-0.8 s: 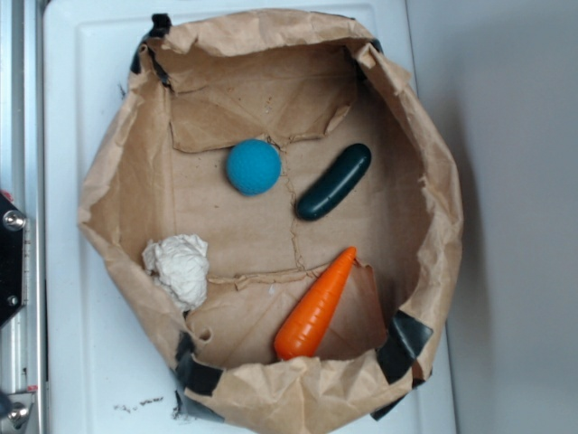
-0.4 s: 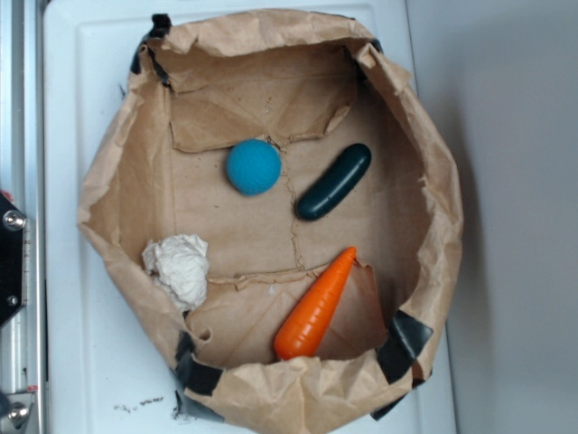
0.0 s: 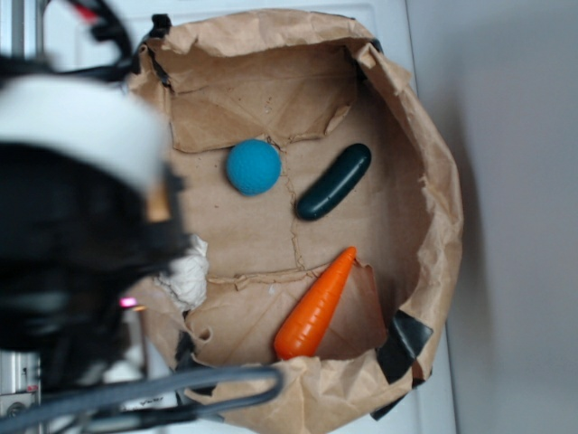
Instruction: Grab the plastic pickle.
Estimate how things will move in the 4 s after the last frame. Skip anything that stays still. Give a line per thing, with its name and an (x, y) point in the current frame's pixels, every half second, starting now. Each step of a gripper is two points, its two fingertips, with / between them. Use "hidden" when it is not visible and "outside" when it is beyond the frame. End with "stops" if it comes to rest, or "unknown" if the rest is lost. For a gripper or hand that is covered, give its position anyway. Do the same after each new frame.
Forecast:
black robot gripper: (126, 362)/(122, 203) (208, 308)/(196, 172) (256, 276)/(240, 154) (281, 276)/(261, 158) (315, 273)/(291, 163) (339, 256)/(310, 154) (359, 236)/(322, 140) (361, 232)/(324, 142) (352, 215)/(327, 157)

